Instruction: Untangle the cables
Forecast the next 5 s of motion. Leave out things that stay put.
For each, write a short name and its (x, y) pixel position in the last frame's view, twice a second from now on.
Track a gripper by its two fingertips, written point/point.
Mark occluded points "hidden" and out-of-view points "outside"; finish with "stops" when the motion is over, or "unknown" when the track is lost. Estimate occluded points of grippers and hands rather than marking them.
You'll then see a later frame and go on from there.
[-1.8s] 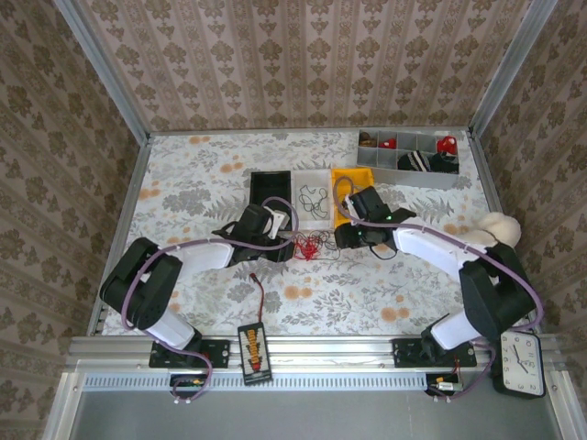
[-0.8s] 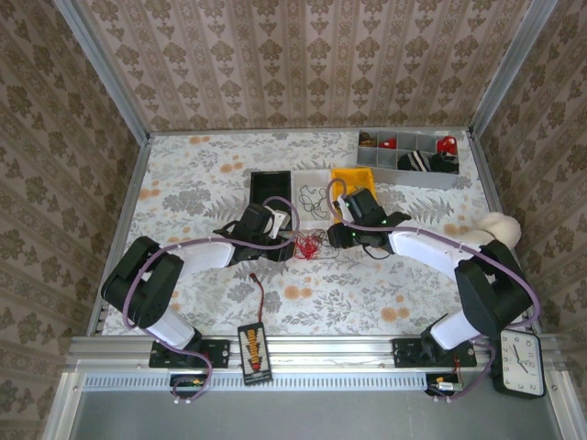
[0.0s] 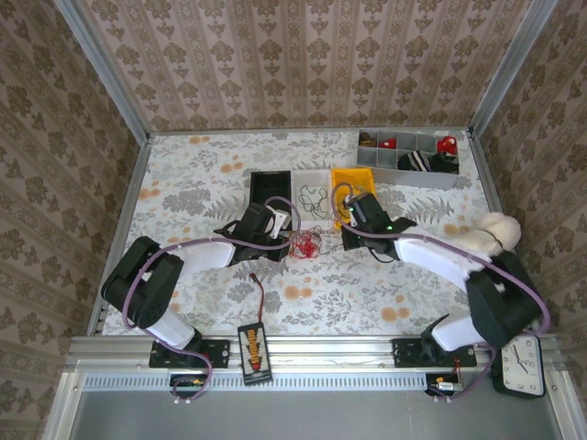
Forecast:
thin black cable: (326, 241) (351, 211) (396, 183) (470, 163) (477, 163) (427, 146) (377, 129) (327, 112) (321, 153) (314, 181) (311, 193)
robot's right gripper: (348, 232)/(348, 232) (396, 177)/(396, 177) (451, 143)/(451, 143) (513, 135)/(513, 135) (504, 120)/(504, 120) (405, 113)/(405, 113) (346, 125)/(346, 125) (349, 76)/(350, 76) (337, 113)/(337, 113) (327, 153)/(327, 153) (318, 190)/(320, 189)

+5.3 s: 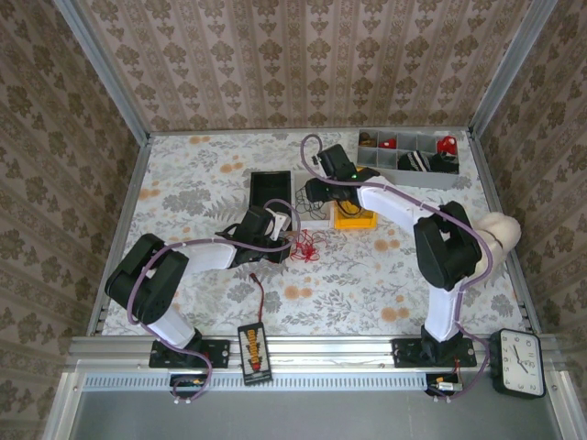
knotted red cable: (308, 250) (308, 250) (307, 250) (305, 250) (305, 250) (306, 250) (307, 250) (306, 250) (306, 249) (334, 246) (379, 238)
thin red cable: (307, 248) (307, 248) (306, 248) (304, 248) (304, 248) (306, 248) (307, 248) (306, 248) (306, 248) (338, 242) (384, 234)
robot's right gripper: (312, 190)/(326, 187) (317, 217)/(331, 213) (309, 249)/(320, 245) (303, 257)/(314, 251) (310, 264)/(317, 259) (341, 235)/(342, 235) (325, 239)/(338, 234) (303, 261)/(322, 245) (313, 256)/(313, 255) (363, 215)/(363, 215) (421, 209)/(421, 209)

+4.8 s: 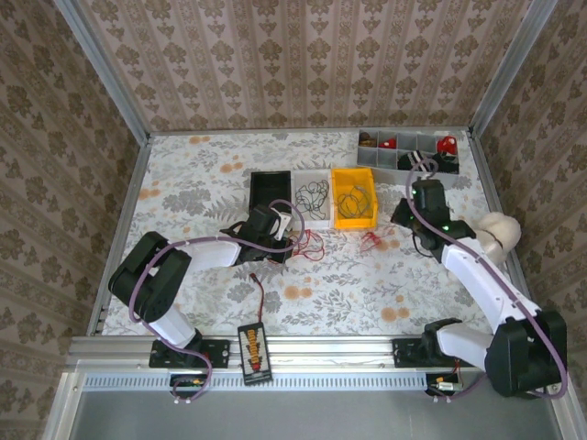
knotted red cable: (370, 242) (390, 233) (372, 242) (366, 245) stops
thin red cable: (376, 237) (392, 230) hidden (294, 194) (280, 200) (270, 204) stops
thin red cable: (310, 246) (311, 246) (312, 246) (311, 246) (311, 246) (311, 246) (311, 246) (310, 245) (308, 245) (306, 237) (304, 227)
robot's left gripper: (290, 249)/(290, 249) (291, 250)/(292, 250) (285, 238)/(302, 248) (244, 216)/(268, 219) (195, 228)/(219, 217) (242, 232)/(265, 232) (282, 247)/(296, 254) (283, 249)/(293, 254) (291, 252)/(291, 252) (283, 232)/(283, 232) (284, 230)/(284, 230)
robot's right gripper: (404, 207)/(404, 207) (404, 207)/(404, 207) (377, 184)/(377, 184) (322, 183)/(322, 183) (275, 181)/(276, 181) (280, 186)/(296, 182) (324, 190)/(340, 190) (328, 192)/(344, 191) (318, 215)/(334, 213) (311, 238)/(328, 234) (321, 215)/(339, 212)

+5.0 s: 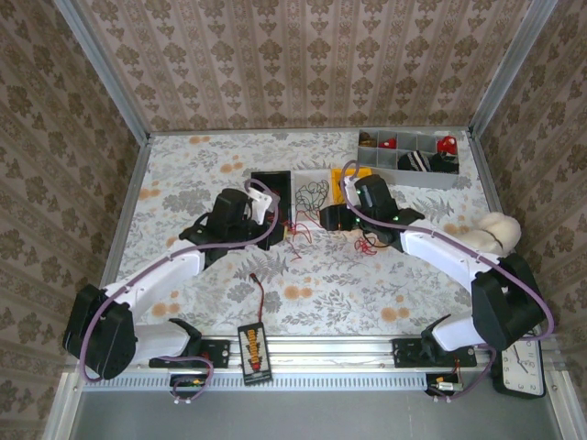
thin red cable: (294, 236) (295, 234) (300, 233) (301, 224) (274, 194) (249, 175) (281, 169) (280, 172) (271, 179) (272, 184) (275, 188)
thin red cable: (304, 226) (304, 224) (308, 220) (313, 221) (325, 213) (362, 217) (374, 230) stops
robot's left gripper: (285, 229)/(285, 229) (287, 232)/(287, 232) (291, 230)/(291, 230) (295, 230)/(295, 230) (255, 209)/(255, 209) (233, 198)/(233, 198) (280, 183)/(280, 183) (275, 191)/(275, 191) (265, 199)/(265, 198) (263, 200)/(263, 200) (264, 208)/(264, 208)
robot's right gripper: (322, 215)/(340, 212) (349, 212)/(368, 211) (316, 239)/(331, 234) (310, 236)/(313, 234) (358, 231)/(358, 231) (396, 231)/(396, 231) (400, 238)/(400, 238) stops

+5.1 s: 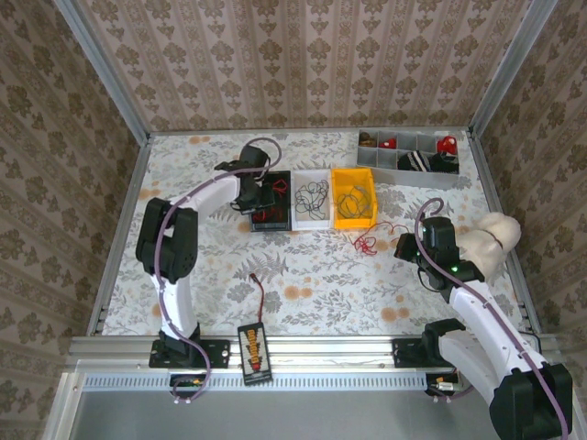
thin red cable: (377, 233) (377, 233) (377, 233) (372, 229) (361, 218) (350, 204) (342, 199) (335, 203) stops
robot's left gripper: (265, 207)/(265, 207) (270, 207)/(278, 207) (261, 198)/(279, 196) (285, 190)/(306, 193) (320, 195)/(337, 204) (331, 201)/(345, 214) (332, 202)/(332, 202) (331, 199)/(331, 199) (333, 204)/(338, 209) (329, 206)/(334, 211) (328, 204)/(333, 209)
robot's right gripper: (402, 239)/(402, 239) (402, 239)/(402, 239) (402, 239)/(402, 239) (396, 236)/(397, 236) (383, 205)/(384, 205) (364, 199)/(365, 199) (362, 197)/(362, 197) (348, 209)/(348, 209) (339, 212)/(339, 212) (349, 203)/(349, 203) (343, 201)/(343, 201)

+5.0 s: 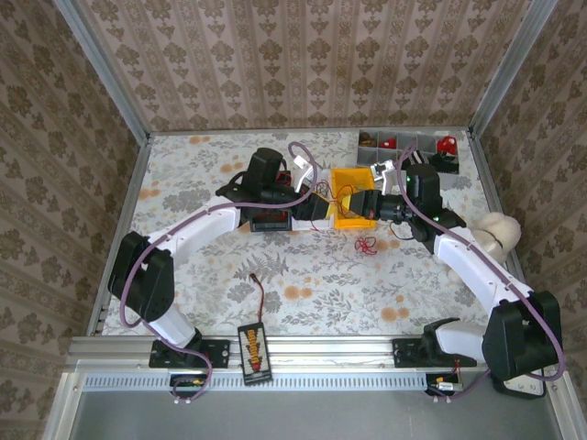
thin red cable: (331, 203) (329, 203) (329, 204) (321, 202) (283, 192) (278, 194) stops
robot's left gripper: (328, 204)/(333, 209) (324, 200)/(331, 205) (330, 204)/(335, 210) (324, 200)/(325, 200) (272, 185)/(272, 185) (265, 183)/(266, 183) (266, 194)/(267, 194) (266, 193)/(270, 195) (266, 177)/(278, 181) (256, 174)/(270, 177) (233, 186)/(248, 183)
robot's right gripper: (343, 201)/(343, 201) (340, 201)/(340, 201) (340, 201)/(340, 201) (339, 199)/(346, 202) (357, 193)/(369, 197) (360, 197)/(373, 201) (361, 201)/(374, 204) (362, 202)/(374, 205) (362, 201)/(374, 204) (365, 209)/(378, 213) (359, 245)/(375, 246)

